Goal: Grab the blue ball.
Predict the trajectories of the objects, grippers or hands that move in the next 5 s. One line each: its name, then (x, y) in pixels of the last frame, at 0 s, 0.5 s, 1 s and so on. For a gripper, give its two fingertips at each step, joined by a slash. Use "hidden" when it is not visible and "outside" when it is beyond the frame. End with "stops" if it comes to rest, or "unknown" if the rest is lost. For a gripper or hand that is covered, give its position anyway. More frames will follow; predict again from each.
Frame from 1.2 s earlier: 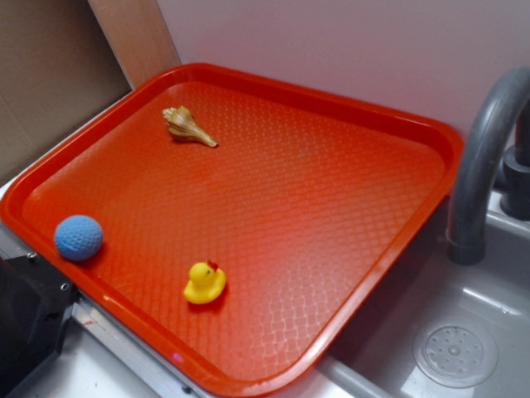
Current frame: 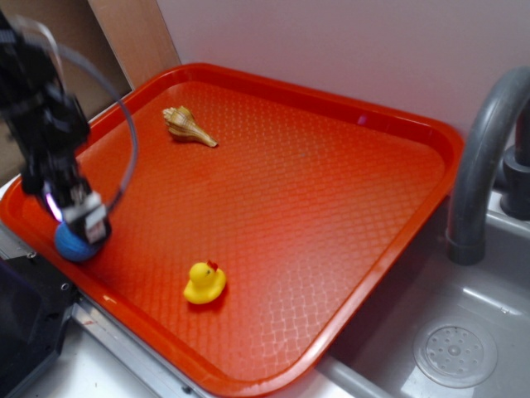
blue ball: (79, 238) (77, 240) (92, 227) (128, 200) (134, 203) (126, 200) (116, 196) (66, 185) (38, 175) (45, 170) (51, 166)
robot's right gripper: (77, 201)/(105, 218) (90, 249)/(112, 272) (62, 170)/(76, 183) (53, 62)/(68, 73) (91, 123)/(107, 147) (148, 174)/(154, 204) (129, 167)/(145, 205) (82, 155)/(103, 190) (111, 179)/(125, 212) (106, 171)/(124, 205) (54, 139)/(79, 166)

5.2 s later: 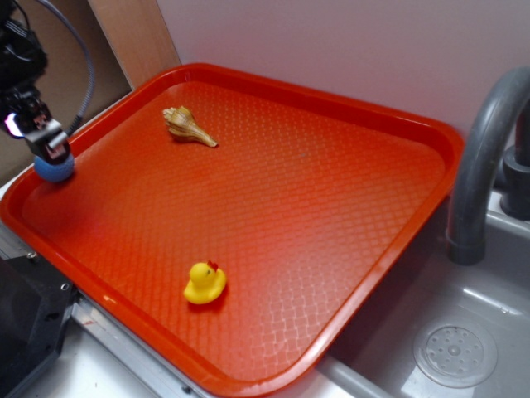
blue ball: (54, 164) (53, 165) (53, 165) (57, 164) (64, 163) (55, 162) (41, 172) (37, 175) (37, 175) (43, 163) (70, 106)
robot's right gripper: (25, 130)/(58, 149) outside/(46, 146) (5, 144)/(54, 151) (38, 154)/(84, 162) (57, 152)/(101, 163) (43, 152)/(89, 163) (26, 152)/(74, 161) (33, 153)/(62, 158) (38, 153)/(57, 157) (41, 155)/(56, 158) (78, 95)/(92, 97)

